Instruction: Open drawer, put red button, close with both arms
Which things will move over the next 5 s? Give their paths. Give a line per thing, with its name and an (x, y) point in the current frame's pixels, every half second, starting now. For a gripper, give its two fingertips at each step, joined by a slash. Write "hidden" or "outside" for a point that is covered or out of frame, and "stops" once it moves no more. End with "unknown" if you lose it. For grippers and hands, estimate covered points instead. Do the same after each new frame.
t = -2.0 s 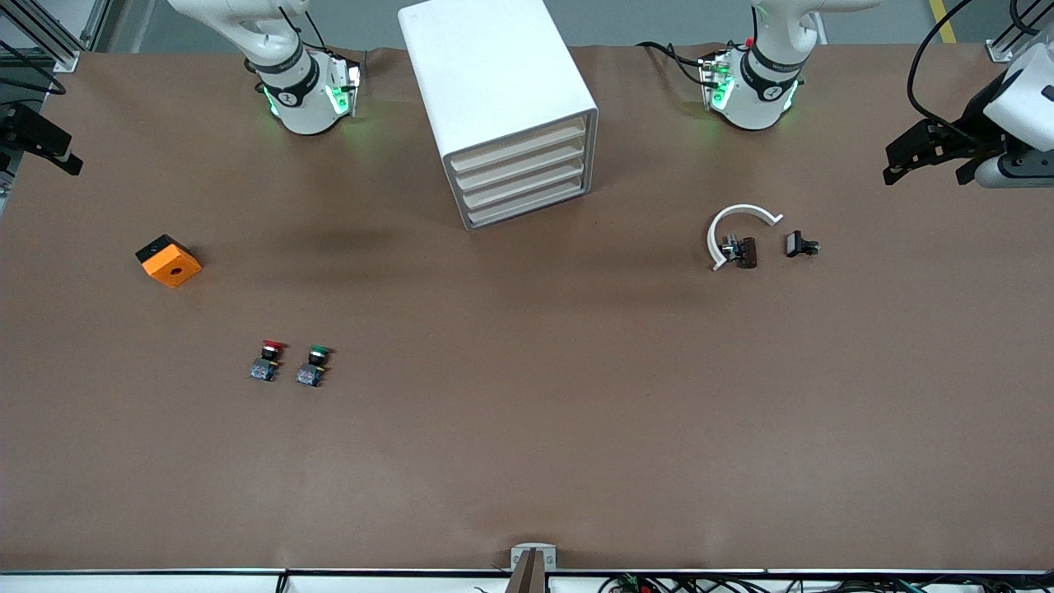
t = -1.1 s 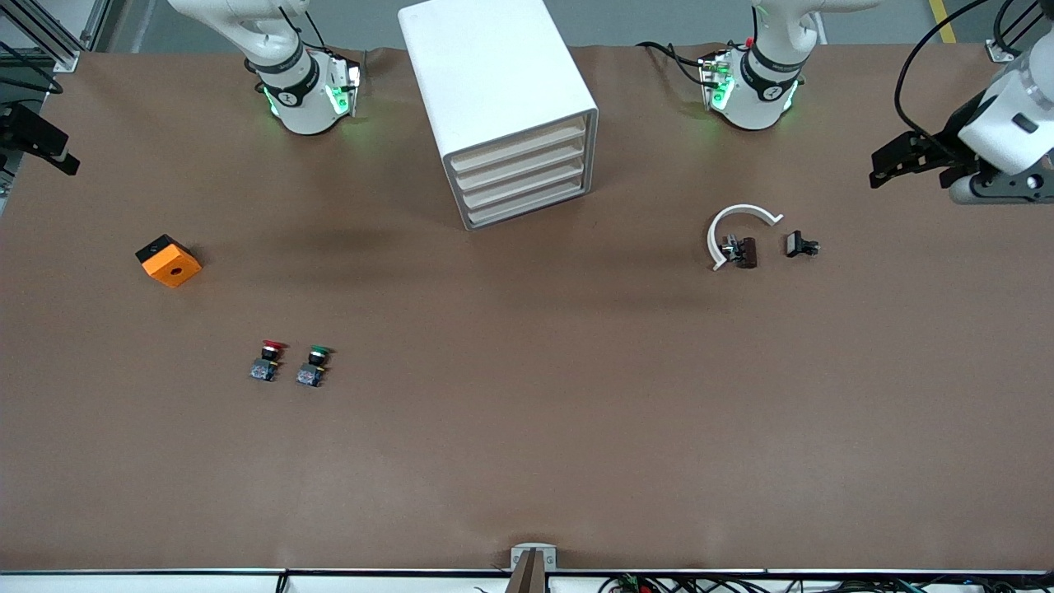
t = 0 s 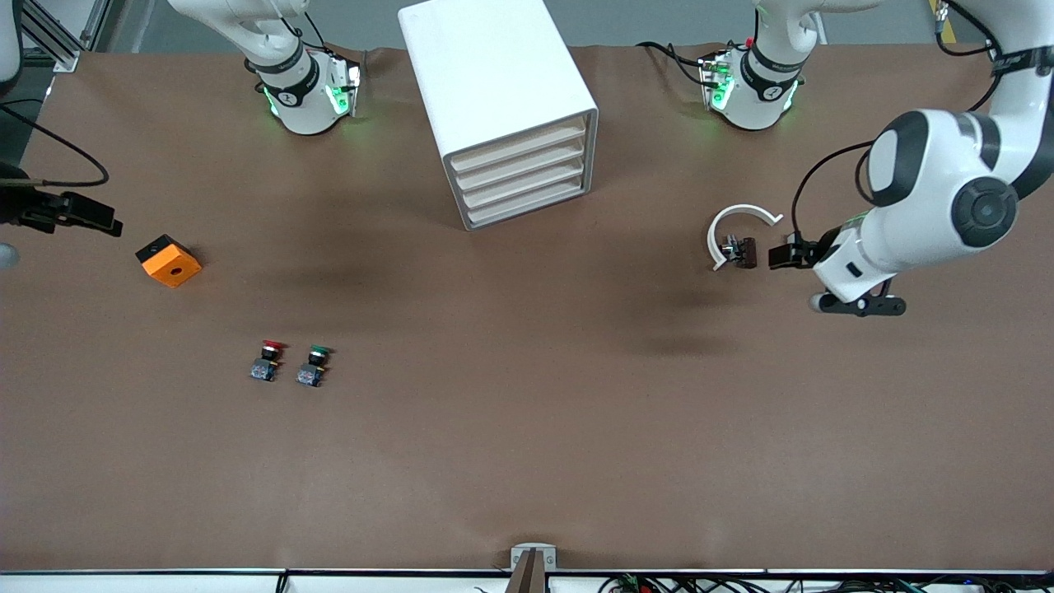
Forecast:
robot's left gripper: (772, 265)/(821, 267) (717, 285)/(763, 283) (676, 302)/(719, 289) (632, 289)/(669, 263) (615, 285)/(641, 247) (596, 270)/(610, 230) (576, 229)/(585, 195) (557, 200)/(564, 170) (547, 180)/(551, 158) (535, 164)/(538, 145) (531, 154)/(533, 141)
robot's right gripper: (56, 227)/(118, 231) (71, 241)/(129, 244) (98, 240)/(150, 252) (101, 252)/(153, 265) (147, 285)/(192, 298) (197, 318)/(237, 334) (216, 343)/(254, 358) (230, 354)/(267, 369) (242, 358)/(278, 373) (246, 361)/(279, 374) (255, 366)/(271, 373)

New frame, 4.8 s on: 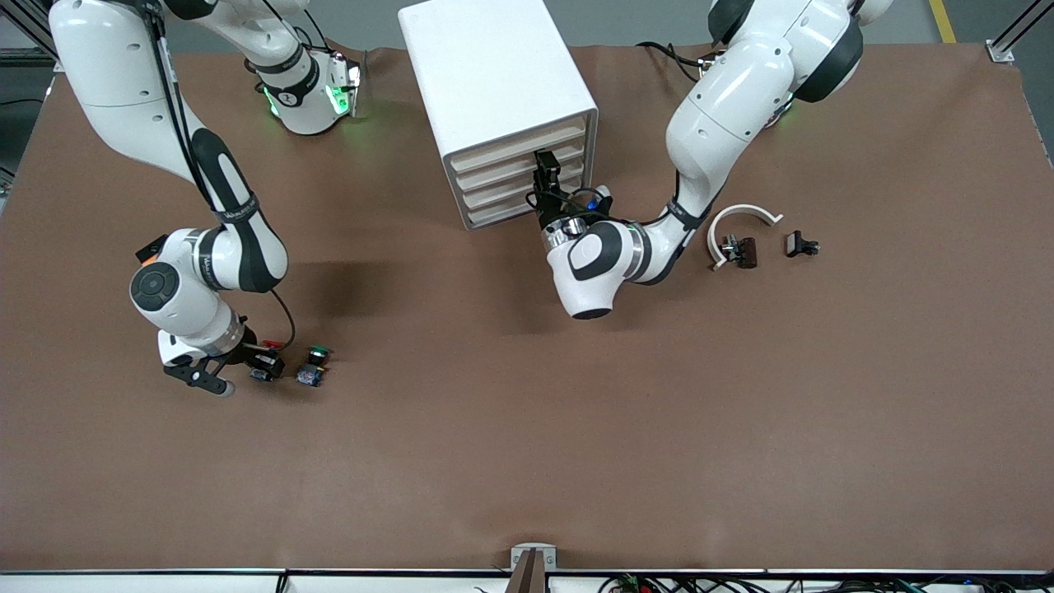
red push button: (267, 359) (266, 360) (267, 350) (292, 326) (351, 292) (410, 257) (461, 230) (508, 205) (528, 199) (542, 206) (548, 218)
white cabinet drawer: (502, 99) (503, 102) (512, 129) (524, 162) (533, 184) (541, 206) stops
robot's left gripper: (532, 155)/(534, 141) (532, 149)/(532, 146) (541, 165)/(541, 163) (553, 197)/(553, 195) (561, 216)/(562, 214) (576, 242)/(577, 238) (576, 253)/(578, 236) (577, 275)/(583, 242) (596, 287)/(614, 244) (608, 303)/(636, 264) (617, 337)/(649, 304)
robot's right gripper: (252, 364)/(275, 373) (253, 367)/(269, 373) (247, 359)/(263, 368) (272, 331)/(285, 345) (330, 297)/(340, 315) (395, 257)/(404, 277) (455, 218)/(462, 238) (494, 205)/(500, 224) (515, 191)/(523, 209) (528, 206)/(536, 223) (532, 213)/(539, 230)

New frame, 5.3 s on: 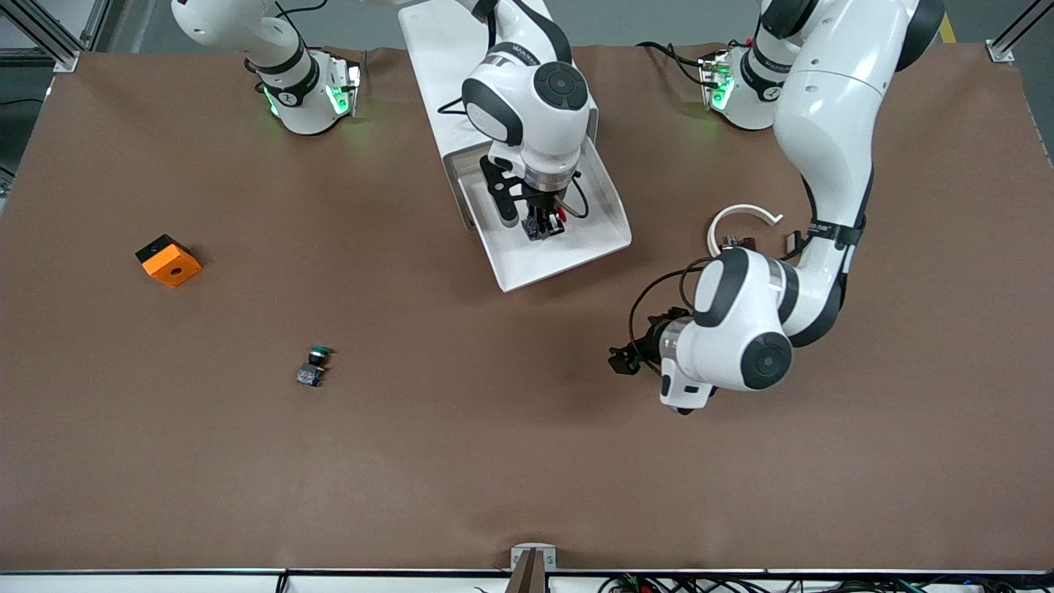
white cabinet drawer: (542, 208) (542, 208) (542, 208) (542, 208) (542, 208) (538, 202) (530, 184) (519, 156) (509, 125) (503, 104) (502, 99)
robot's left gripper: (614, 351)/(649, 322) (599, 352)/(639, 328) (598, 326)/(642, 308) (586, 307)/(631, 291) (566, 303)/(610, 288) (549, 284)/(592, 269) (532, 264)/(574, 248) (512, 239)/(552, 221) (495, 217)/(534, 198) (484, 202)/(523, 183) (481, 198)/(520, 179)
robot's right gripper: (533, 219)/(540, 236) (537, 225)/(544, 241) (535, 214)/(552, 251) (505, 200)/(538, 236) (426, 211)/(470, 244) (305, 243)/(361, 265) (161, 261)/(225, 268) (59, 256)/(126, 257) (15, 233)/(81, 238) (3, 231)/(72, 236) (5, 232)/(74, 236)

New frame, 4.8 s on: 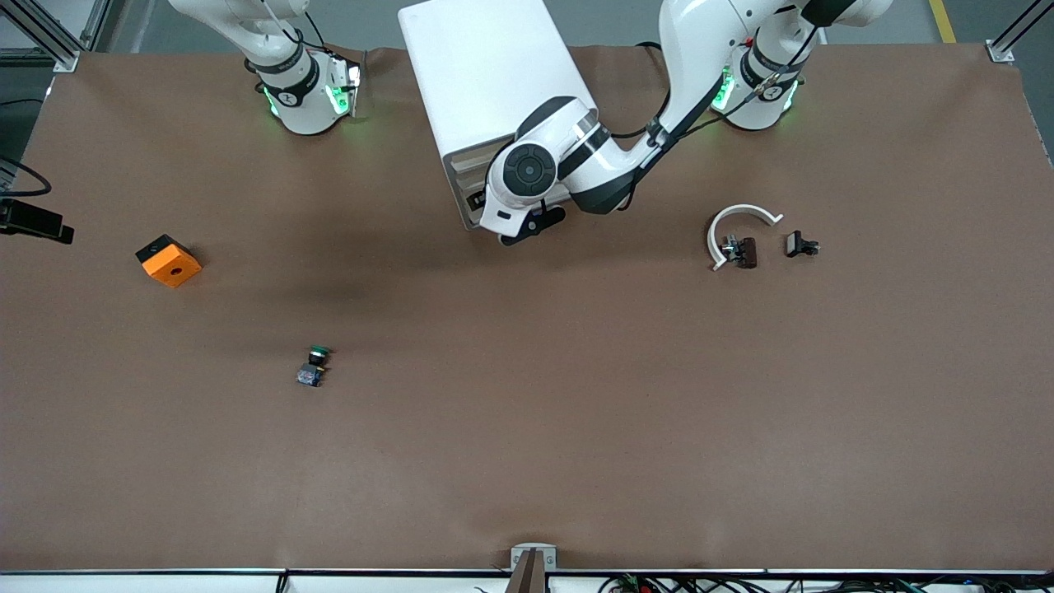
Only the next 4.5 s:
robot's left gripper: (481, 198)/(520, 179) (482, 203)/(520, 183) (518, 247)/(560, 227) (589, 232)/(641, 222) (695, 210)/(754, 206) (815, 186)/(877, 187) (840, 181)/(902, 185) (846, 187)/(910, 191) (860, 191)/(926, 193) (870, 190)/(938, 192)
robot's right gripper: outside/(68, 236) outside/(52, 215) outside/(35, 184) outside/(54, 177) (8, 155)/(73, 159) (14, 154)/(80, 162) (15, 153)/(81, 161) (16, 152)/(81, 160) (20, 152)/(85, 160) (28, 154)/(94, 160)

